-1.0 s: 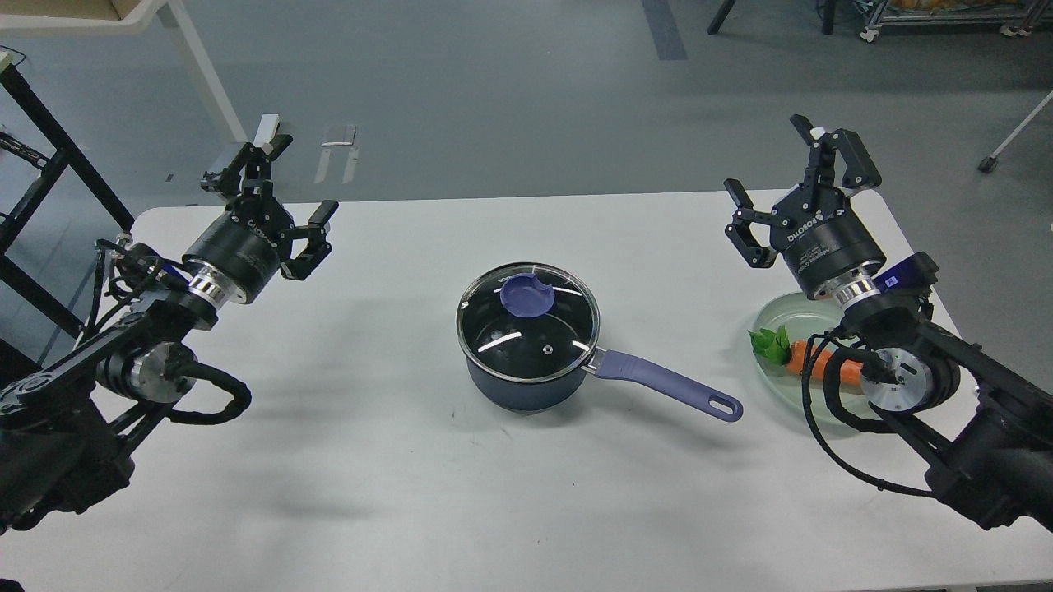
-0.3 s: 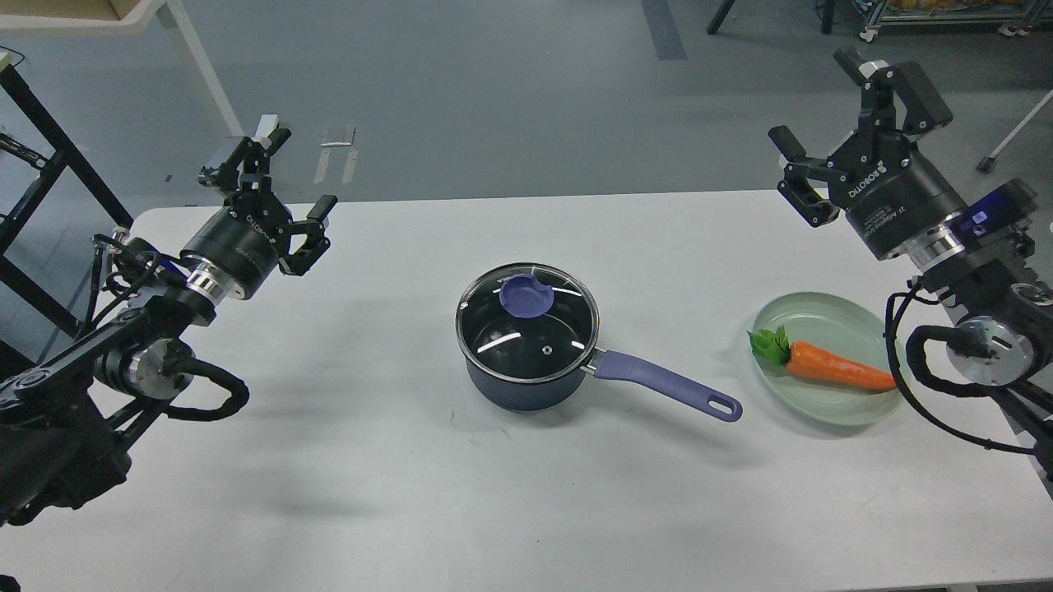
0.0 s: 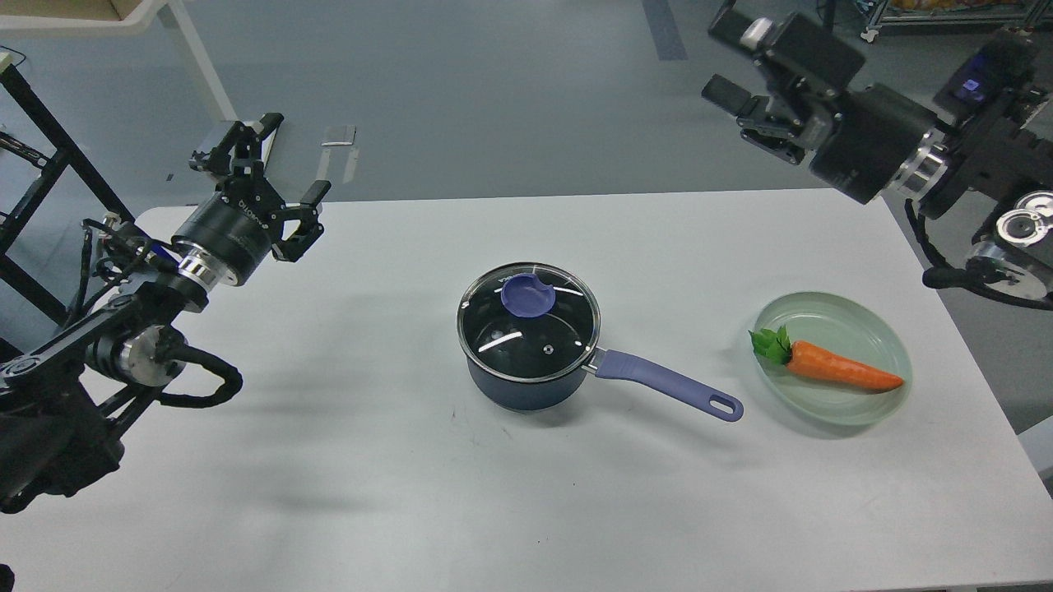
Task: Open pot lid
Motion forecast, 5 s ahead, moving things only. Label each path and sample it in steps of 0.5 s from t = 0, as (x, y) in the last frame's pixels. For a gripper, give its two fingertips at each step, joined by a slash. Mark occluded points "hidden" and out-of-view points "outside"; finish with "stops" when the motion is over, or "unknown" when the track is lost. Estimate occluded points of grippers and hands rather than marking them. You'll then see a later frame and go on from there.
glass lid with blue knob: (528, 322) (528, 322) (528, 322) (528, 322) (527, 322) (521, 324) (518, 324) (518, 325) (518, 325) (463, 315) (345, 335)
robot's left gripper: (279, 119)/(323, 180) (272, 112)/(317, 174) (276, 110)/(321, 173) (278, 106)/(323, 168) (328, 101)/(354, 165) (512, 238)/(472, 202) (547, 322)/(521, 258) (541, 329)/(516, 270) (541, 320)/(528, 288) (503, 280)/(488, 249) (348, 297)/(328, 269)
robot's right gripper: (715, 23)/(708, 81) (616, 348)/(645, 296) (648, 412)/(669, 368) (655, 408)/(669, 381) (660, 399)/(668, 384) (652, 399)/(660, 384) stops

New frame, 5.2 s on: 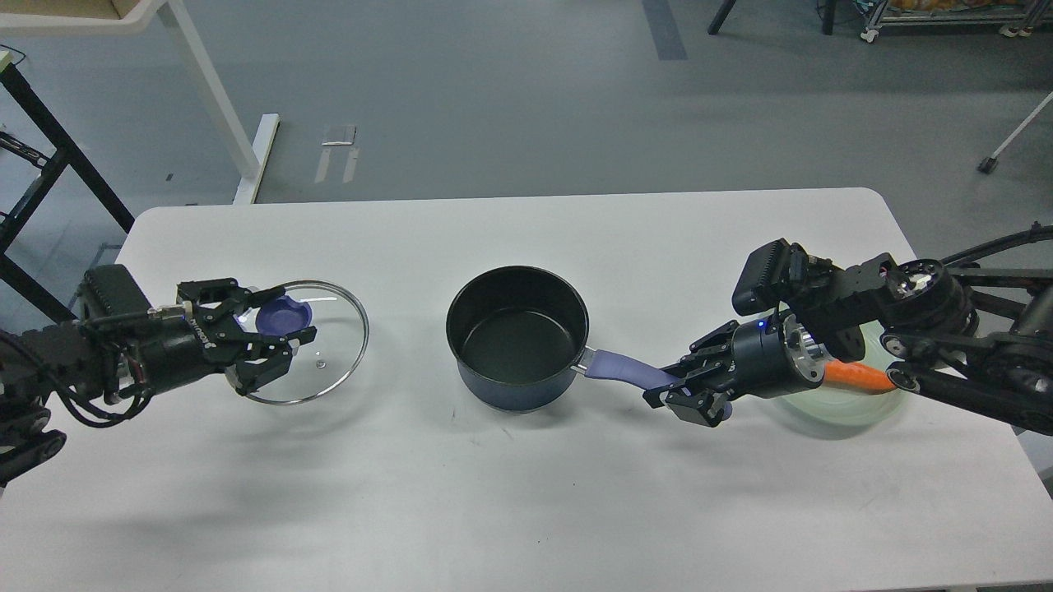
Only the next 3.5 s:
glass lid with blue knob: (301, 342) (270, 373) (253, 391) stops
robot's left gripper: (314, 329)/(293, 302) (280, 367)/(256, 339) (271, 389)/(234, 351) (269, 373)/(226, 334) (244, 186)/(210, 211) (214, 89)/(226, 154) (262, 68)/(285, 135) (284, 86)/(328, 152)
robot's right gripper: (650, 399)/(658, 383) (650, 399)/(659, 384) (651, 399)/(659, 383) (651, 398)/(659, 382) (650, 413)/(676, 364) (648, 292)/(685, 263) (736, 50)/(731, 106) (805, 31)/(744, 99)

